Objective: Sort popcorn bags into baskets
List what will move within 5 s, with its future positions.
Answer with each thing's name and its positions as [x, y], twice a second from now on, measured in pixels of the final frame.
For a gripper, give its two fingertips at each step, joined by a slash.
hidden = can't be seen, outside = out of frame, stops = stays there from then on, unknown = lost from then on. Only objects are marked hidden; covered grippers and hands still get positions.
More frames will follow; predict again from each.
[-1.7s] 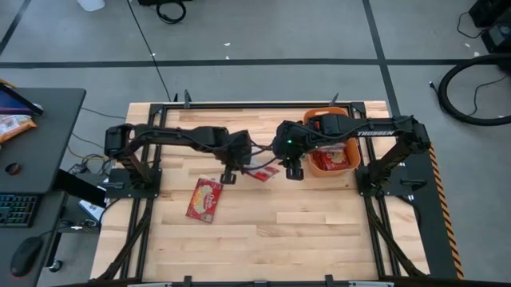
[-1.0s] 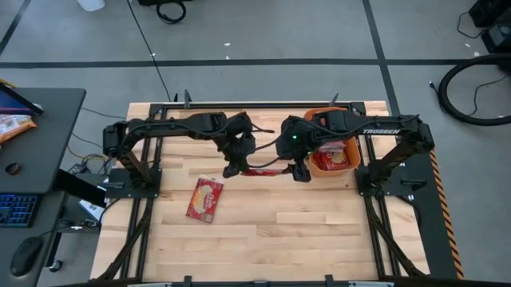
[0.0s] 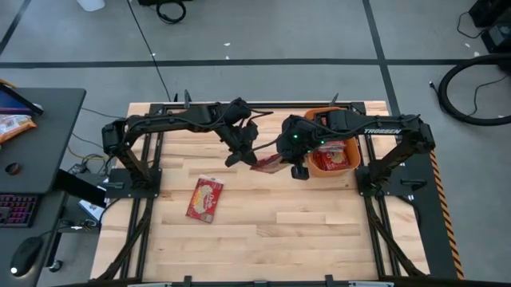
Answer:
red popcorn bag: [271, 163] [304, 138] [320, 119] [331, 118] [333, 127] [329, 132] [324, 132] [324, 132] hidden hidden hidden
red popcorn bag: [204, 199] [204, 199] [204, 199] [204, 199] [204, 199] [204, 199] [204, 199] [204, 199] [204, 199] [204, 199] [218, 179]
robot's left gripper: [257, 163]/[256, 165] [253, 148]/[253, 153] [248, 139]/[248, 146] [239, 136]/[240, 142] [237, 131]/[237, 138] [228, 148]/[229, 154] [203, 180]/[207, 186] [196, 192]/[203, 198] [197, 208]/[205, 211] [202, 208]/[210, 212] [211, 190]/[217, 197]
robot's right gripper: [280, 164]/[280, 161] [310, 144]/[311, 142] [319, 121]/[321, 121] [334, 118]/[336, 117] [332, 123]/[334, 124] [337, 131]/[340, 133] [333, 136]/[343, 141] [328, 123]/[338, 122] [304, 138]/[314, 131] [283, 140]/[291, 131] [280, 133]/[287, 123]

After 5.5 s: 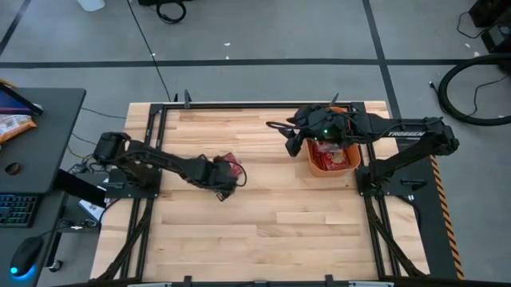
red popcorn bag: [224, 171] [225, 170] [226, 171] [229, 172] [241, 178] [259, 179] [262, 179] [267, 170] [312, 148] [323, 141] [323, 139]
robot's left gripper: [215, 174]/[221, 181] [220, 174]/[226, 184] [221, 177]/[222, 183] [221, 179]/[221, 180] [232, 185]/[232, 186] [252, 184]/[252, 184] [260, 180]/[260, 182] [258, 171]/[259, 174] [252, 161]/[254, 169] [252, 162]/[254, 170] [247, 167]/[248, 175]
robot's right gripper: [279, 130]/[287, 120] [272, 134]/[279, 124] [270, 135]/[276, 124] [271, 149]/[274, 135] [274, 173]/[272, 159] [273, 178]/[270, 166] [273, 179]/[271, 172] [281, 169]/[280, 167] [319, 136]/[319, 134] [332, 128]/[332, 127] [339, 148]/[340, 139]

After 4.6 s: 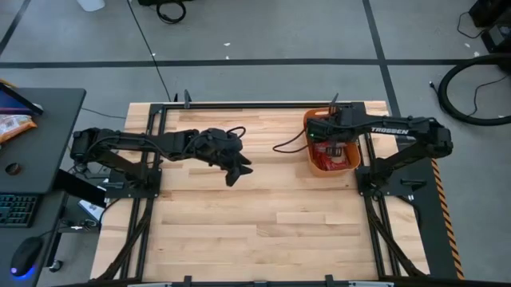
robot's left gripper: [251, 163]/[253, 171] [245, 166]/[246, 174] [226, 160]/[227, 166] [206, 143]/[206, 148] [194, 141]/[194, 144] [192, 143]/[191, 144] [195, 148]/[195, 148] stops
robot's right gripper: [331, 130]/[332, 128] [338, 147]/[341, 138] [324, 144]/[330, 135] [310, 126]/[314, 117] [308, 136]/[309, 130] [318, 139]/[318, 136] [320, 145]/[320, 143] [320, 146]/[320, 145] [321, 144]/[321, 142] [318, 149]/[319, 144] [317, 149]/[319, 144]

